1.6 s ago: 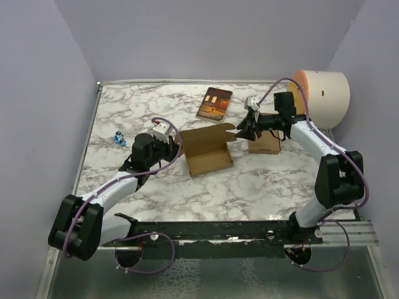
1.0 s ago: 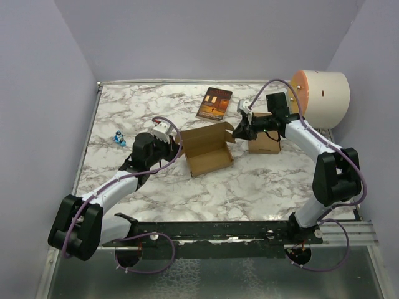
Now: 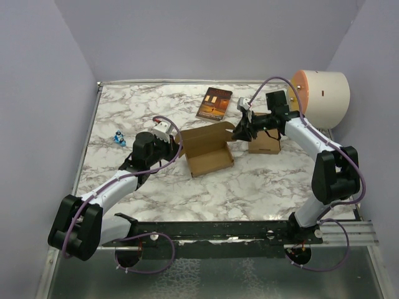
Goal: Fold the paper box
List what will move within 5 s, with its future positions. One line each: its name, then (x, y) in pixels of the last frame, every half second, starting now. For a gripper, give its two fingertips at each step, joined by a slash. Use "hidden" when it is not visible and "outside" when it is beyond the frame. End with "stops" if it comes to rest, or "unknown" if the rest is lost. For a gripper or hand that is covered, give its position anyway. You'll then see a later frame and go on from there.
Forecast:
open brown cardboard box: (206, 148) (206, 144) (205, 140) (204, 135) (203, 129) (204, 132) (206, 134) (207, 137) (209, 142) (210, 145) (209, 148)
robot's left gripper: (182, 146)/(183, 146) (183, 144)/(183, 144) (183, 143)/(183, 143) (181, 131)/(182, 131) (181, 127)/(182, 127) (183, 128)/(183, 128) (184, 132)/(184, 132) (185, 138)/(185, 137) (186, 145)/(187, 145) (186, 145)/(189, 144) (184, 148)/(191, 147)
robot's right gripper: (232, 138)/(233, 132) (232, 136)/(232, 134) (228, 134)/(229, 133) (223, 121)/(224, 120) (221, 121)/(222, 120) (221, 123)/(222, 122) (221, 124)/(222, 124) (222, 129)/(224, 129) (224, 136)/(225, 135) (225, 139)/(226, 138) (224, 140)/(225, 139)

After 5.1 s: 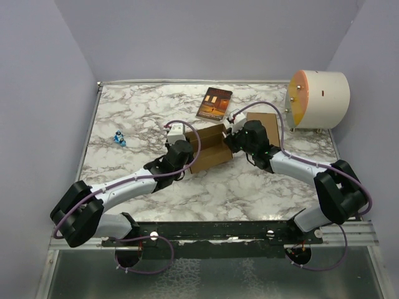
small blue toy car: (120, 138) (120, 138) (120, 138) hidden (120, 138) (120, 138) (121, 139) (127, 139) (142, 140) (154, 138) (161, 133)
robot's left gripper: (184, 149)/(191, 148) (181, 150)/(192, 149) (173, 145)/(195, 149) (139, 122)/(159, 122) (114, 141)/(130, 131) (110, 142)/(125, 133) (117, 144)/(123, 140) (128, 142)/(132, 140) (143, 149)/(148, 146) (152, 147)/(155, 146) (157, 141)/(160, 140)

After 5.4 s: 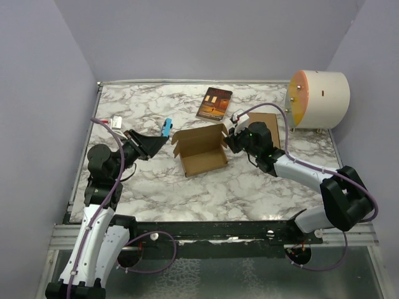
open brown cardboard box: (201, 149) (201, 149) (201, 149) (201, 149) (201, 149) (201, 149) (201, 149) (202, 147) (201, 140) stops
small blue toy car: (166, 128) (193, 145) (203, 154) (206, 156) hidden (201, 165) (201, 165) (203, 163) (207, 155) stops
robot's left gripper: (165, 137)/(167, 137) (196, 154)/(198, 155) (201, 161)/(204, 162) (199, 159)/(205, 162) (198, 155)/(206, 158) (173, 152)/(189, 157) (171, 150)/(180, 151) (178, 147)/(178, 147) (181, 148)/(181, 148) (182, 150)/(182, 150) (183, 152)/(183, 152)
robot's right gripper: (224, 139)/(225, 138) (224, 139)/(225, 138) (224, 139)/(225, 138) (224, 139)/(225, 138) (224, 139)/(225, 138) (224, 139)/(225, 138) (224, 139)/(225, 138) (223, 139)/(225, 137) (223, 149)/(233, 138) (221, 144)/(231, 130) (219, 142)/(223, 131)

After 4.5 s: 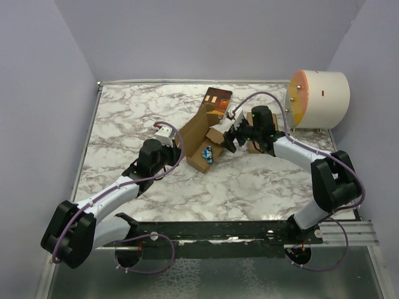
open brown cardboard box: (201, 139) (202, 139) (202, 139) (204, 141) (206, 143) stops
small blue toy car: (208, 155) (208, 156) (209, 156) (211, 156) (213, 159) stops
robot's right gripper: (221, 144)/(231, 129) (219, 142)/(223, 131) (217, 138)/(220, 132) (220, 139)/(221, 137) (225, 148)/(227, 145) (227, 145)/(227, 144) (226, 149)/(228, 145) (225, 149)/(228, 145) stops

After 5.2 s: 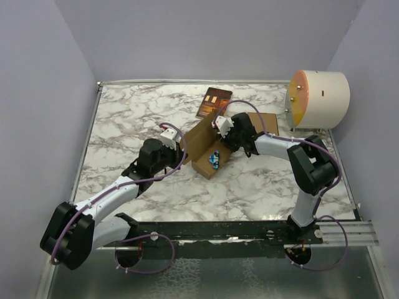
robot's right gripper: (225, 145)/(227, 143) (224, 145)/(228, 139) (231, 140)/(237, 130) (227, 148)/(232, 140) (230, 144)/(231, 143) (229, 144)/(232, 140) (227, 144)/(231, 138) (234, 137)/(242, 124) (238, 135)/(245, 120) (228, 144)/(234, 133) (229, 144)/(234, 137)

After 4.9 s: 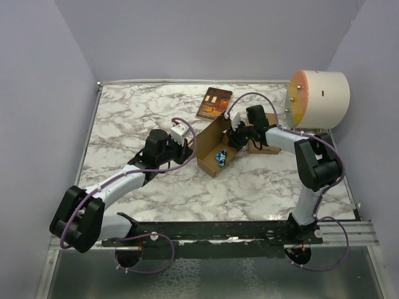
robot's right gripper: (229, 144)/(233, 138) (230, 141)/(231, 140) (230, 141)/(232, 138) (229, 136)/(234, 130) (231, 143)/(232, 141) (231, 142)/(233, 139) (230, 138)/(235, 131) (233, 140)/(240, 130) (234, 143)/(234, 142) (233, 143)/(237, 137) (233, 139)/(235, 136)

